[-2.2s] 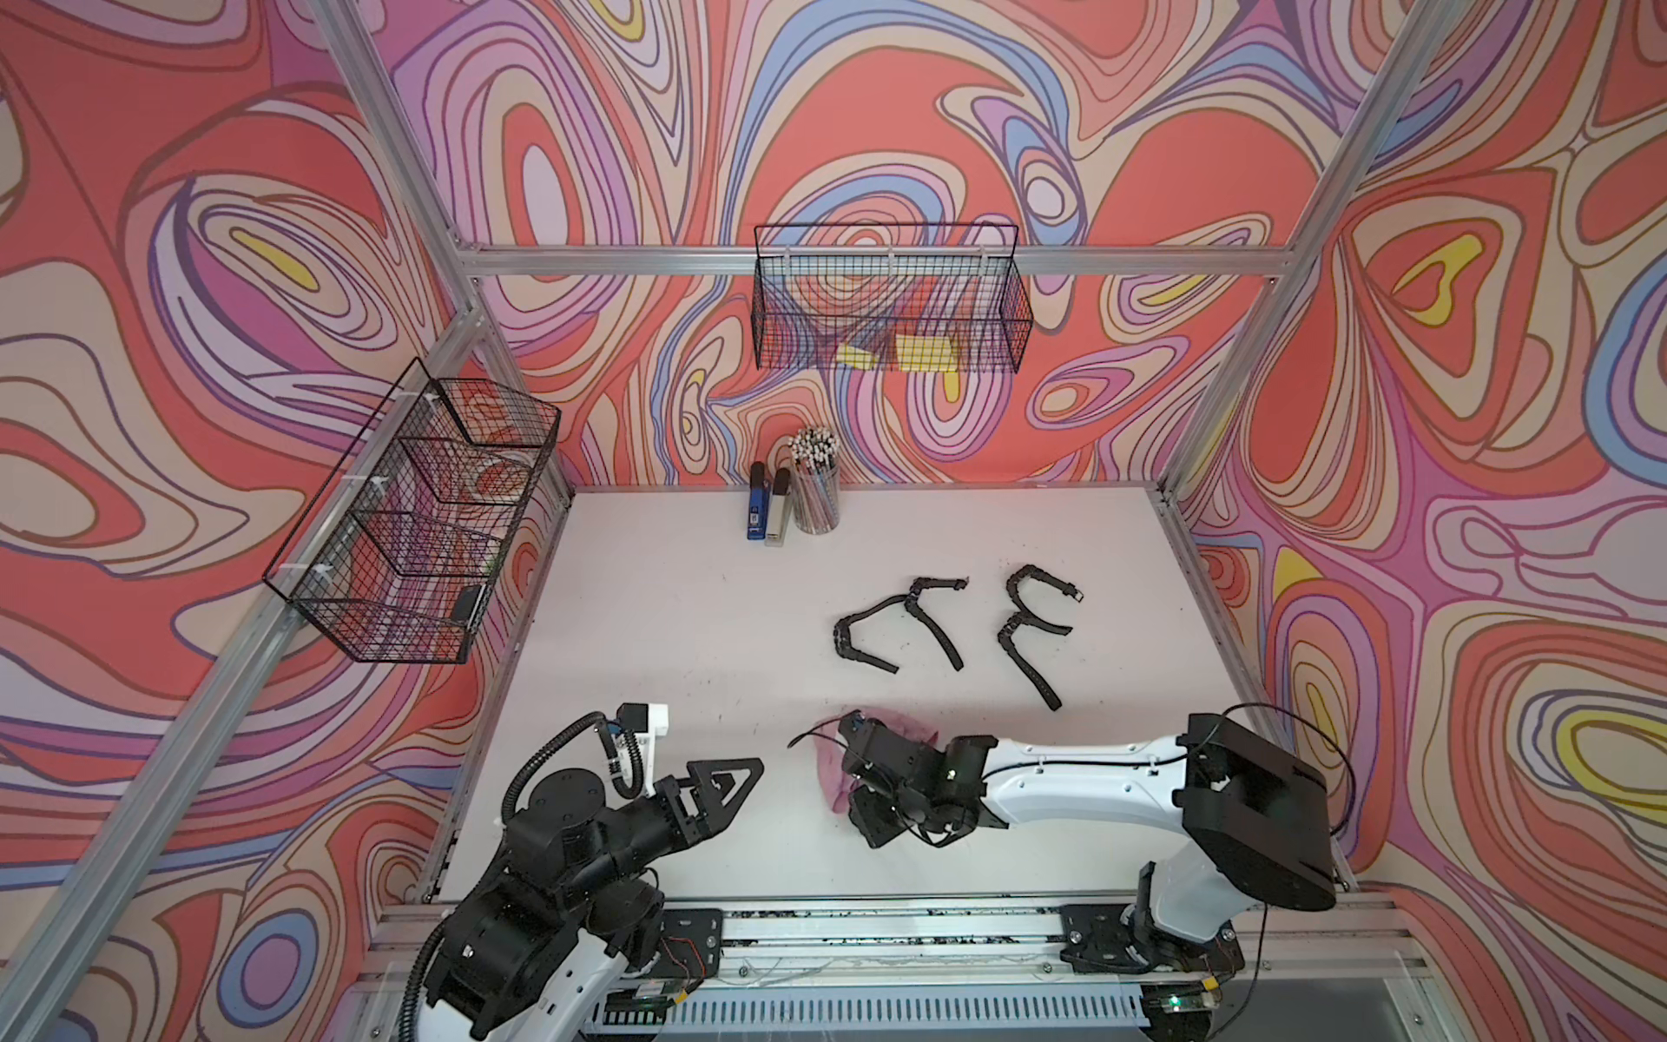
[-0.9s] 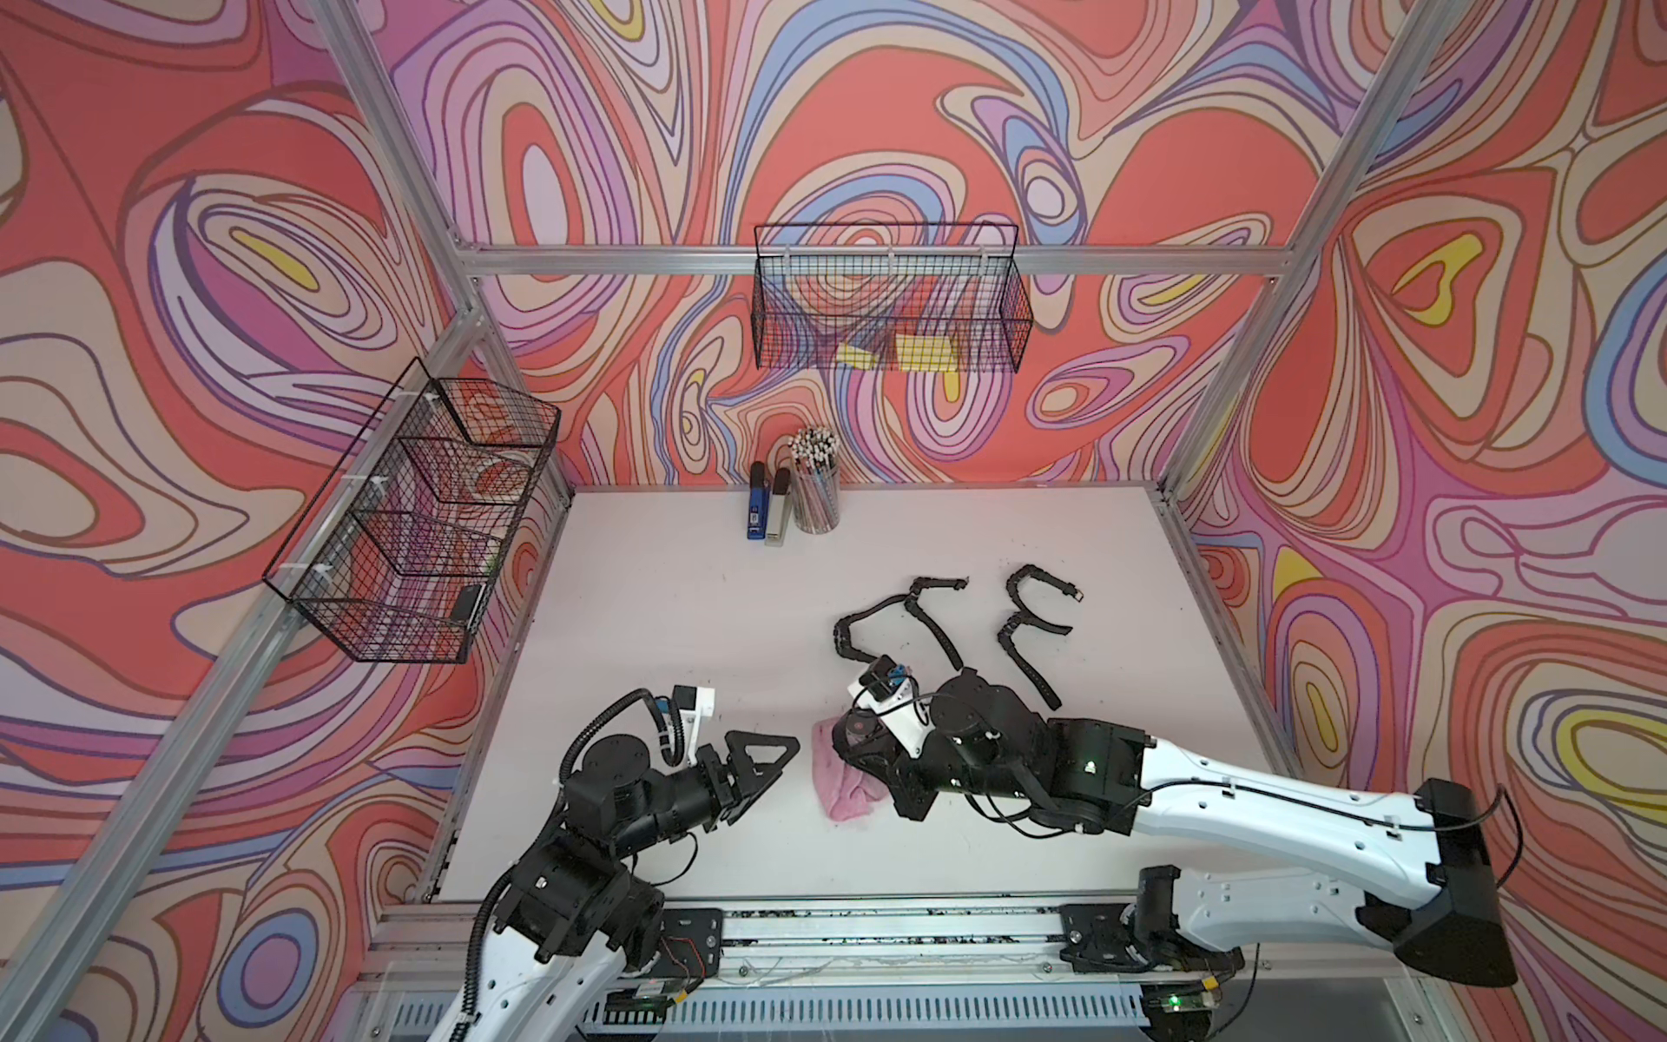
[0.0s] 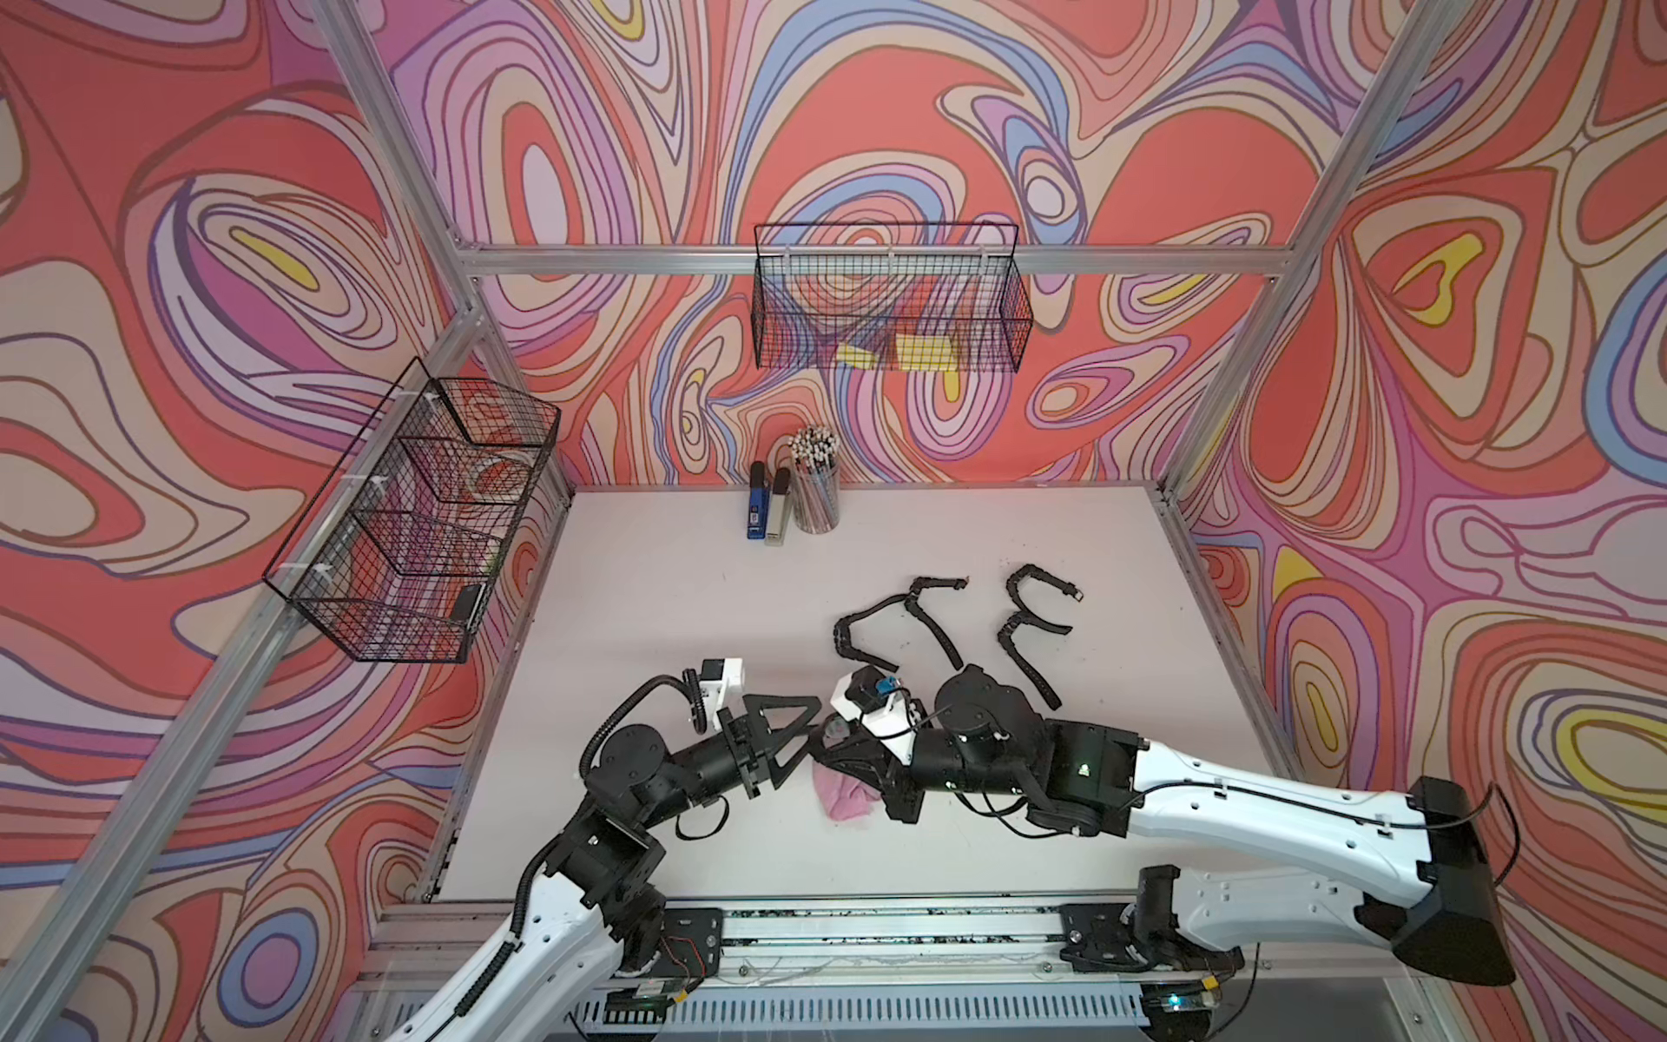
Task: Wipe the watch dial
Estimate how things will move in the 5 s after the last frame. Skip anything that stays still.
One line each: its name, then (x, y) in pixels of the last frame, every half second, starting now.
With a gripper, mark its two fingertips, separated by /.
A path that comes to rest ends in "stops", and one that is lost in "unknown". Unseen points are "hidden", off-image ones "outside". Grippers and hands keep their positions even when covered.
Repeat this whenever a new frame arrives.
black wristwatch: (831, 742) (831, 742) (839, 737) (852, 711) (826, 732) (826, 732) (803, 726) (781, 720) (768, 728) (767, 739) (766, 751)
pink cloth: (857, 761) (857, 761) (857, 761) (857, 761) (857, 761) (857, 761) (857, 761) (857, 761) (857, 756) (854, 725) (852, 694)
robot's left gripper: (820, 730)/(819, 704) (832, 724)/(829, 706) (833, 723)/(831, 703) (829, 731)/(824, 704) (836, 718)/(830, 695) (828, 713)/(827, 710) (828, 702)/(828, 702) (800, 718)/(801, 719) (789, 738)/(790, 741) (785, 747)/(786, 750) (790, 768)/(791, 771)
robot's right gripper: (828, 759)/(829, 756) (827, 755)/(828, 752) (837, 749)/(838, 746) (850, 726)/(852, 723) (824, 743)/(825, 740) (827, 762)/(828, 759) (837, 793)/(867, 728) (868, 722)/(926, 695) (866, 742)/(916, 729) (851, 758)/(874, 752) (873, 691)/(875, 690)

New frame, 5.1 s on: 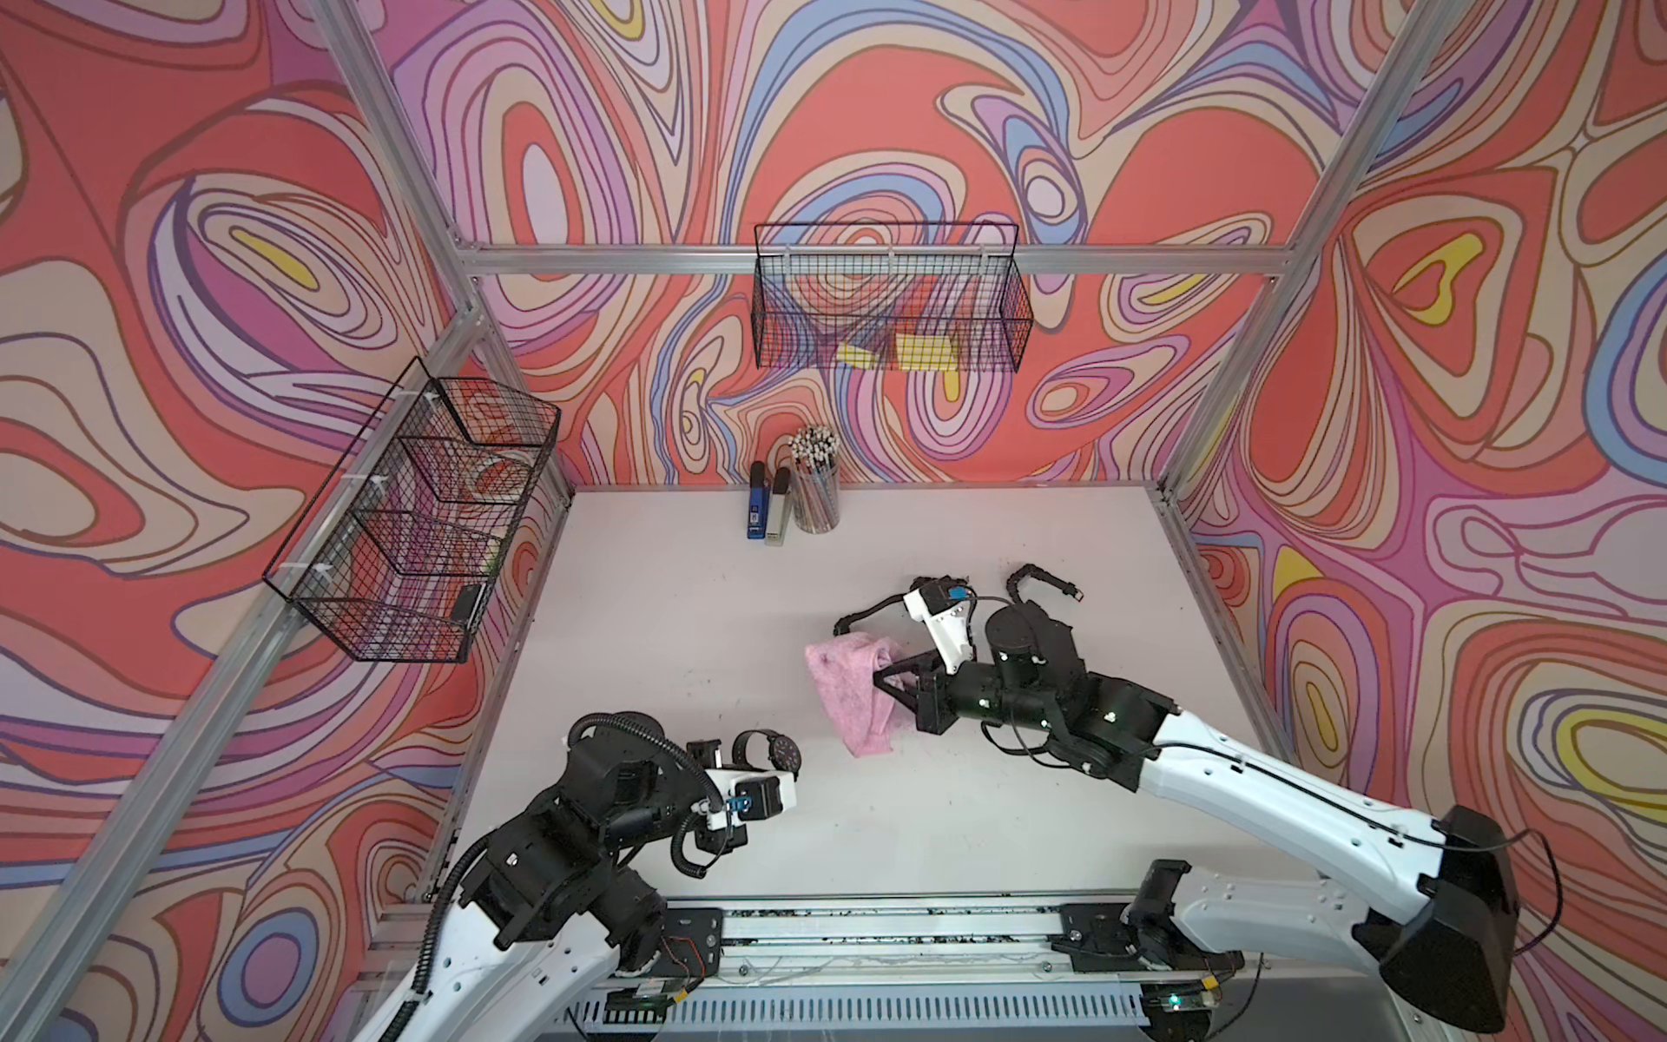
black wristwatch: (766, 753) (772, 755) (779, 757) (784, 759) (796, 762) (802, 756) (799, 757) stops
pink cloth: (852, 688) (830, 711) (808, 733) (797, 743) (803, 750) (831, 756) (837, 745) (805, 735) stops
robot's right gripper: (875, 677)/(877, 676) (853, 708)/(854, 706) (801, 759)/(802, 757) (791, 755)/(792, 753) (795, 751)/(796, 749) (863, 728)/(865, 726) (869, 725)/(871, 723) (810, 747)/(812, 745) (792, 733)/(794, 731) (807, 749)/(809, 746) (804, 767)/(806, 764)

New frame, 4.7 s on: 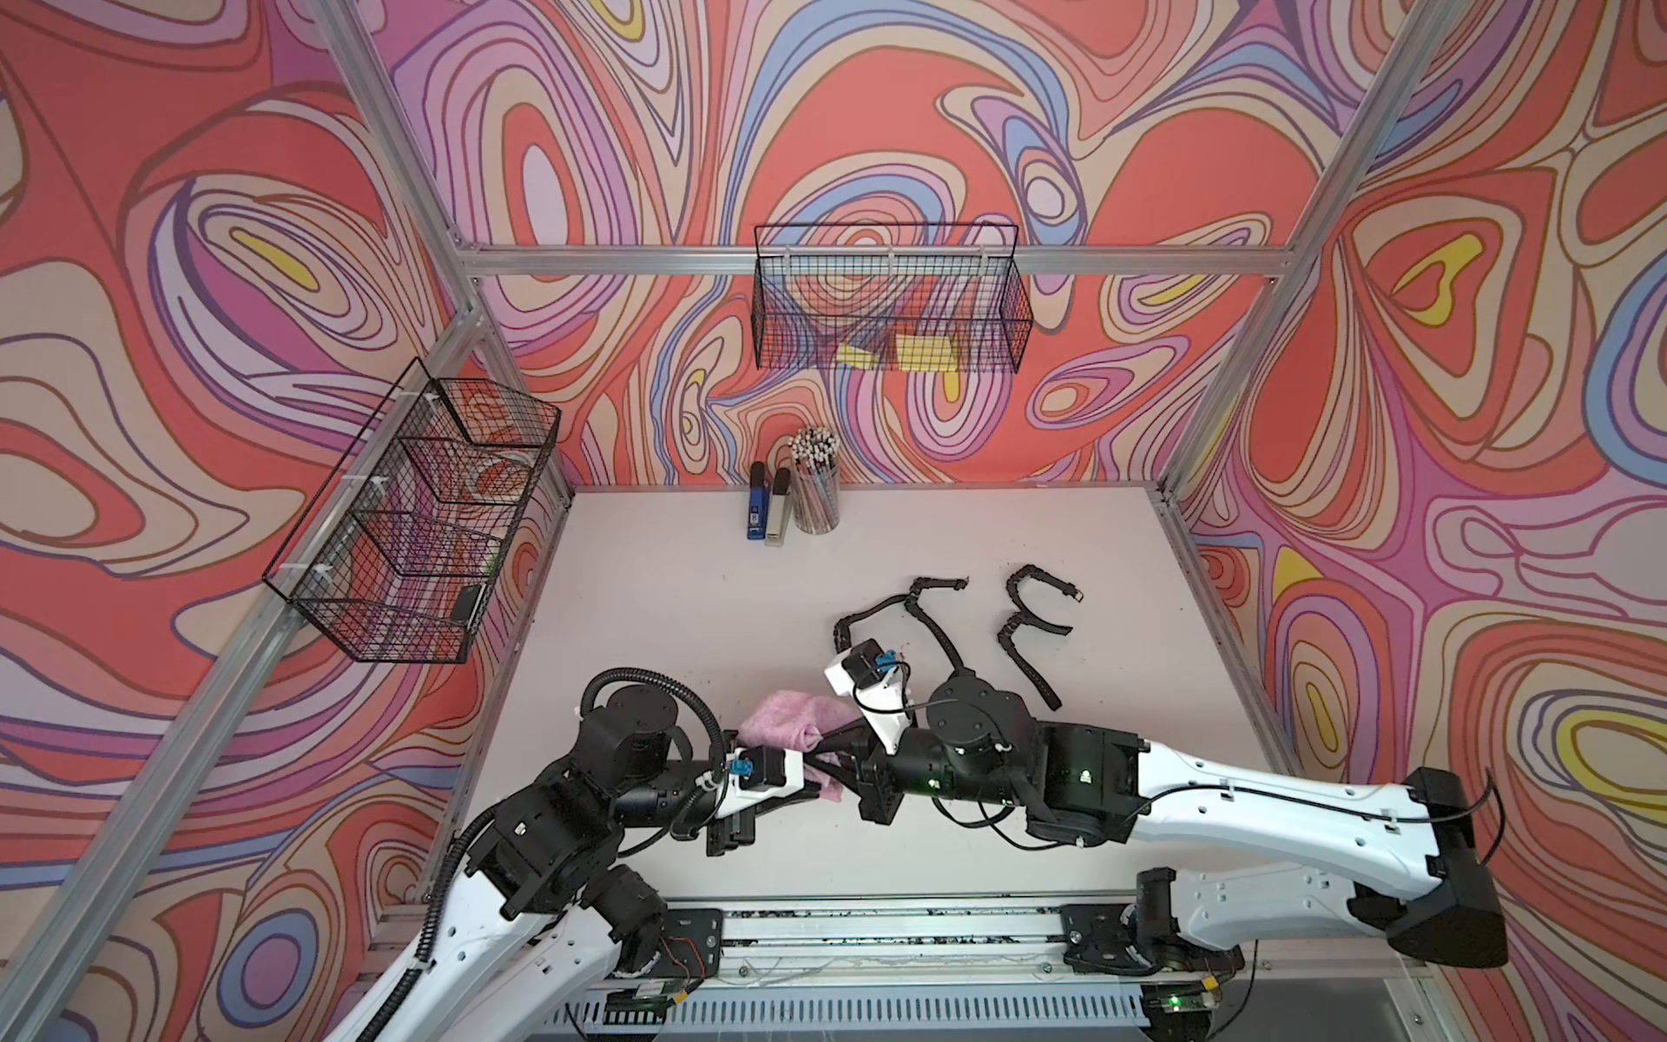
pink cloth: (794, 735) (794, 737) (789, 742) (796, 744) (793, 747) (832, 733) (849, 722) (809, 724) (801, 717) (814, 720) (829, 720)
robot's left gripper: (816, 787)/(816, 791) (812, 785)/(813, 788) (810, 785)/(810, 787) (816, 793)/(816, 796) (814, 787)/(814, 790) (822, 767)/(822, 770) (828, 760)/(828, 763) stops
robot's right gripper: (804, 755)/(806, 753) (799, 756)/(800, 754) (792, 747)/(794, 745) (808, 769)/(810, 767) (800, 747)/(802, 745) (829, 763)/(831, 760) (871, 710)/(874, 707) (813, 729)/(815, 727) (801, 732)/(803, 729) (806, 719)/(808, 717) (856, 718)/(858, 716)

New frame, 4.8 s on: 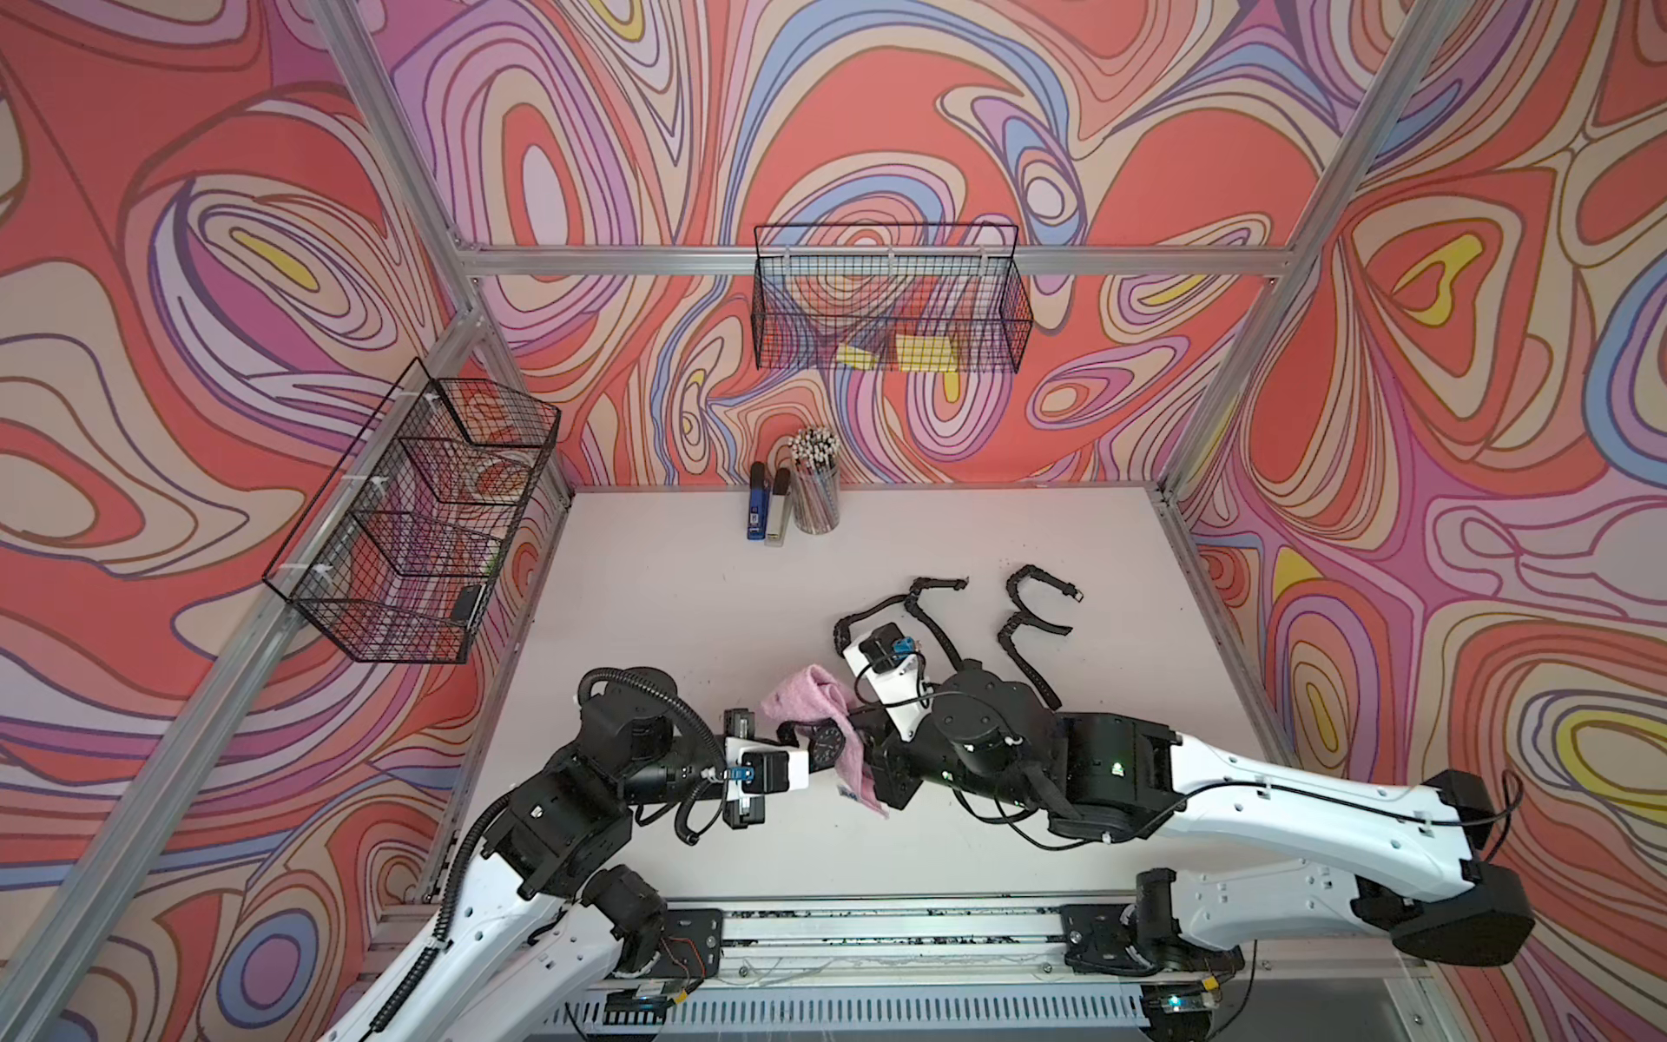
pink cloth: (823, 724) (838, 714) (853, 704) (861, 696) (841, 698) (822, 700) (810, 710) (843, 711) (848, 700) (829, 710) (810, 719)
robot's right gripper: (833, 725)/(835, 723) (850, 722)/(852, 719) (830, 723)/(832, 721) (873, 690)/(875, 688) (813, 743)/(815, 740) (801, 753)/(802, 750) (809, 715)/(811, 713) (855, 708)/(857, 706) (860, 691)/(863, 689) (811, 739)/(812, 736) (807, 752)/(809, 749)

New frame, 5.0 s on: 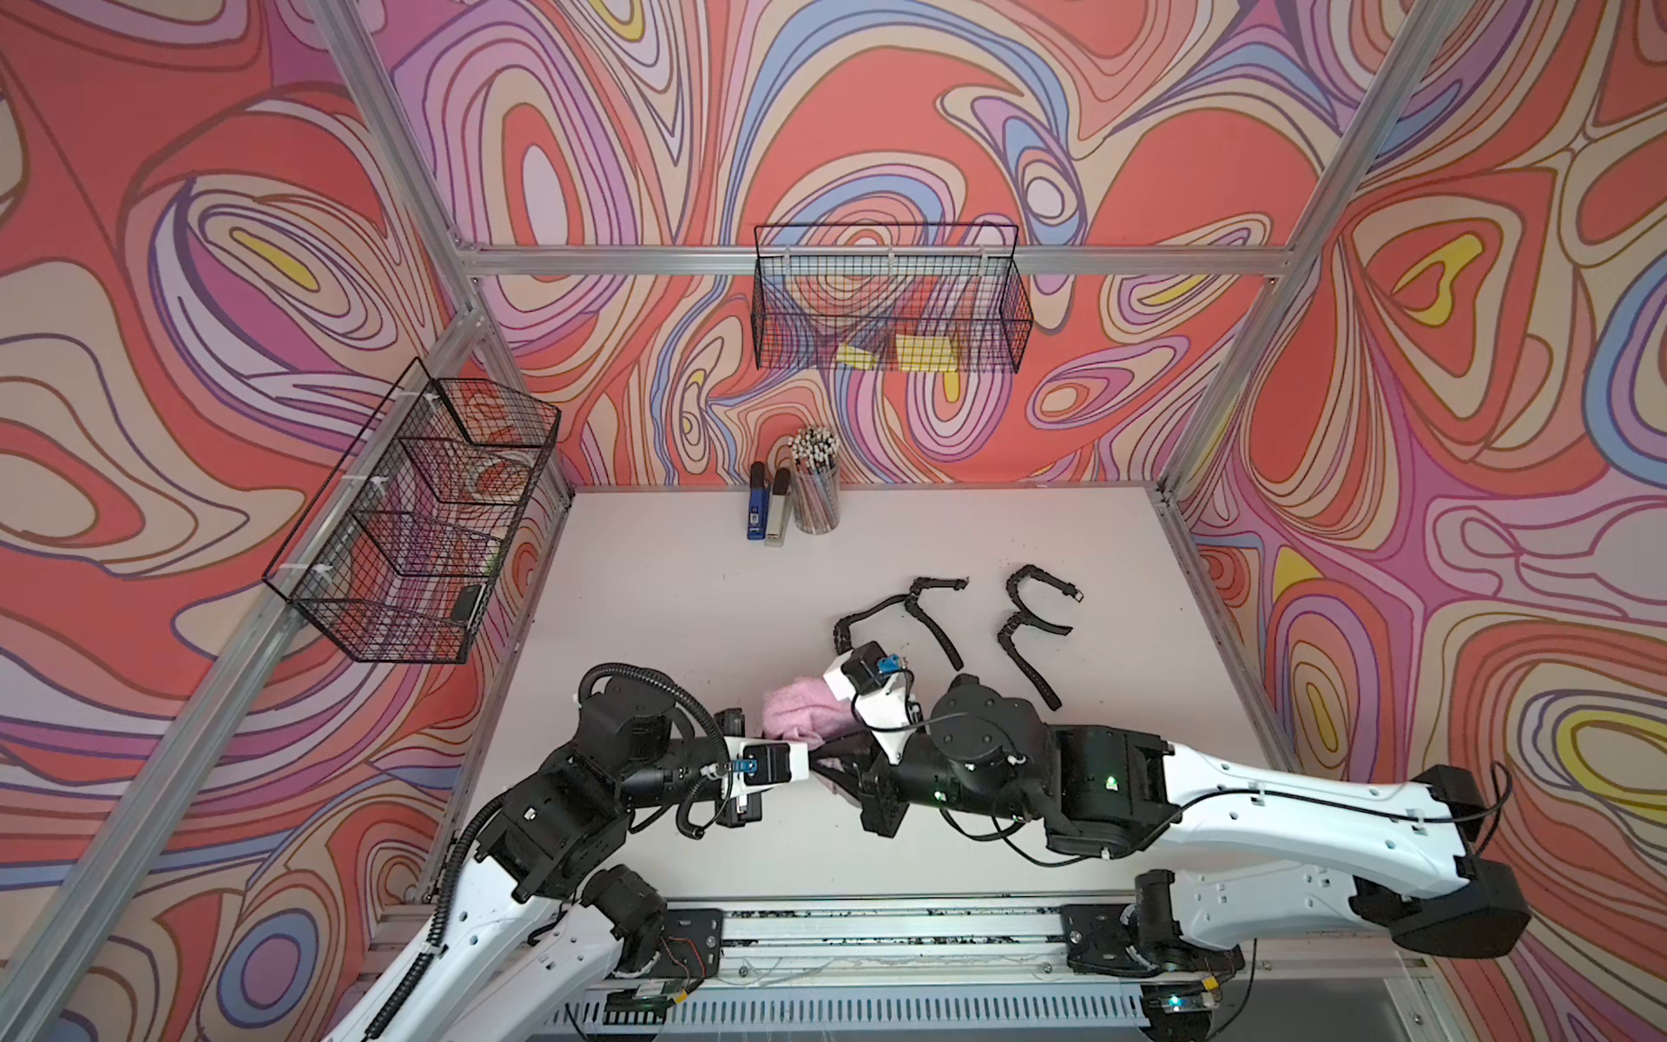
robot's right gripper: (807, 752)/(809, 749) (803, 719)/(804, 717) (850, 710)/(853, 708) (855, 703)/(857, 700) (796, 720)/(798, 717) (797, 751)/(799, 748) (797, 723)/(799, 721) (805, 744)/(807, 742) (808, 721)/(810, 719) (809, 754)/(811, 752) (795, 725)/(797, 723)

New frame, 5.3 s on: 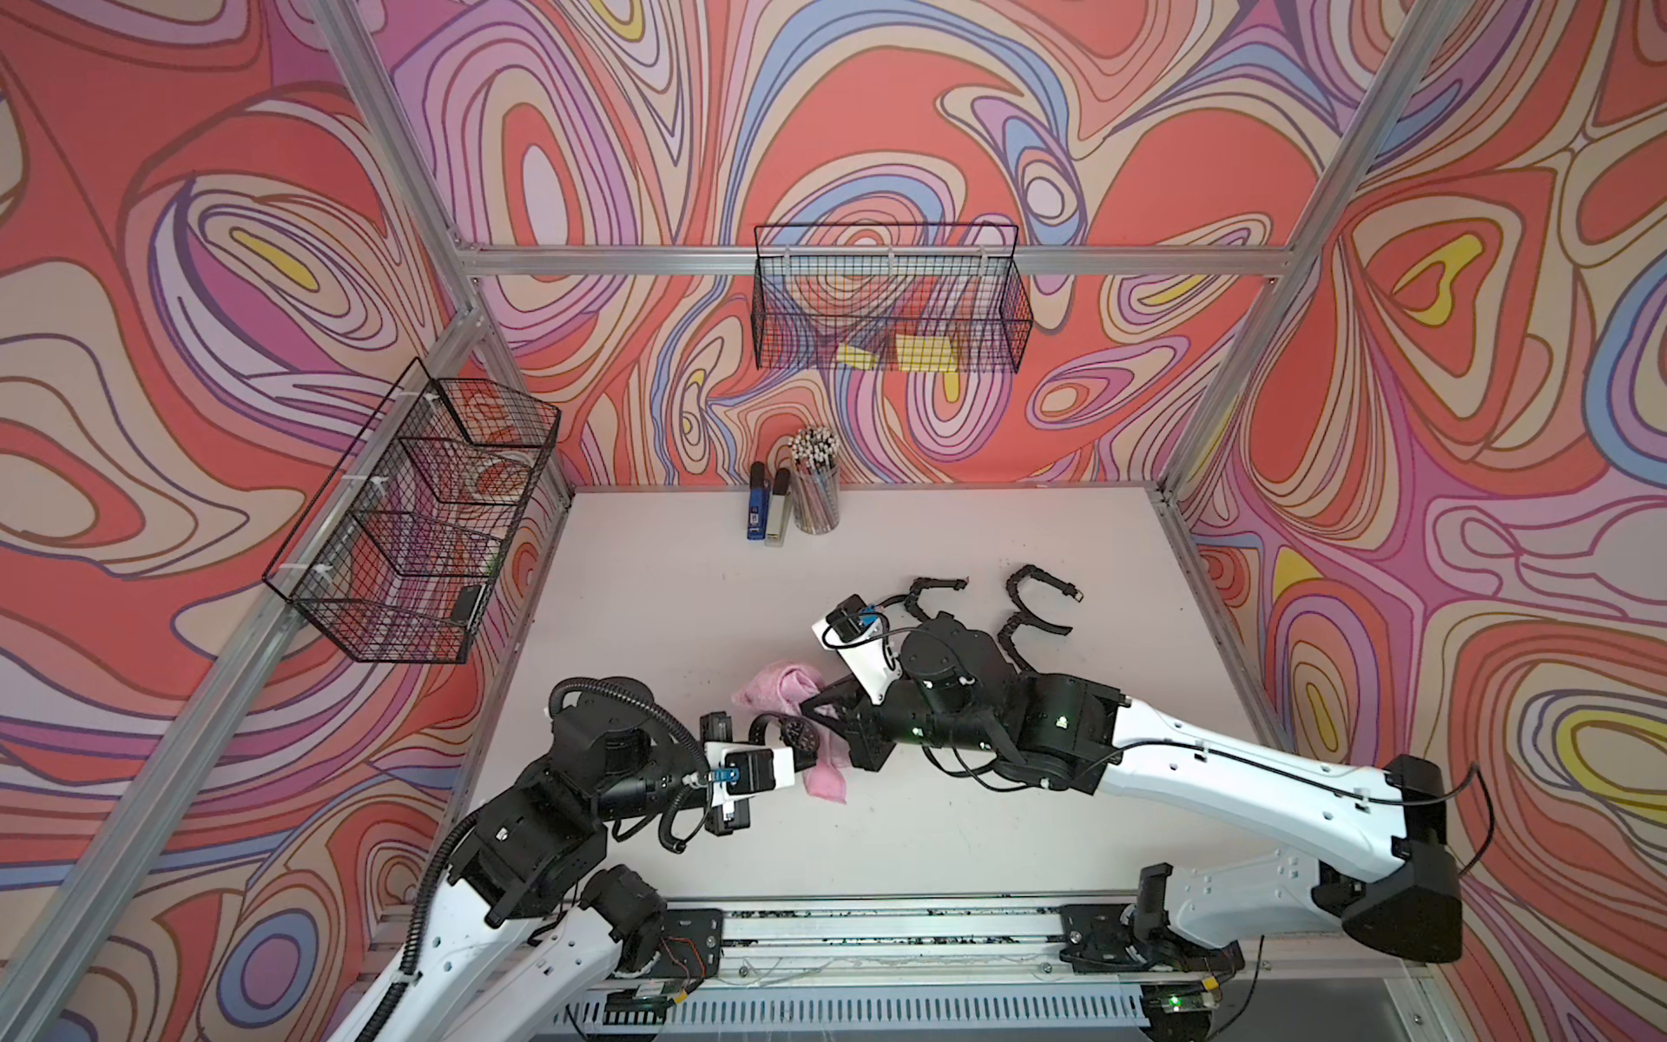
black wristwatch: (787, 740) (797, 740) (807, 740) (811, 735) (807, 723) (810, 714) (815, 709) (824, 707) (847, 717) (880, 707) (900, 703)
pink cloth: (794, 719) (827, 756) (859, 793) (878, 815) stops
robot's left gripper: (813, 757)/(813, 760) (813, 757)/(813, 760) (823, 769)/(823, 772) (828, 748)/(828, 751) (825, 722)/(824, 725) (825, 735)/(824, 738) (833, 730)/(832, 733) (831, 718)/(821, 756) (770, 717)/(782, 804) (721, 695)/(771, 736) (719, 691)/(774, 727)
robot's right gripper: (805, 705)/(807, 703) (856, 775)/(864, 769) (852, 753)/(892, 709) (876, 762)/(898, 694) (849, 755)/(860, 687) (827, 733)/(834, 675) (810, 706)/(812, 689) (811, 687)/(812, 685) (853, 679)/(853, 677) (876, 682)/(876, 679) (913, 654)/(914, 652)

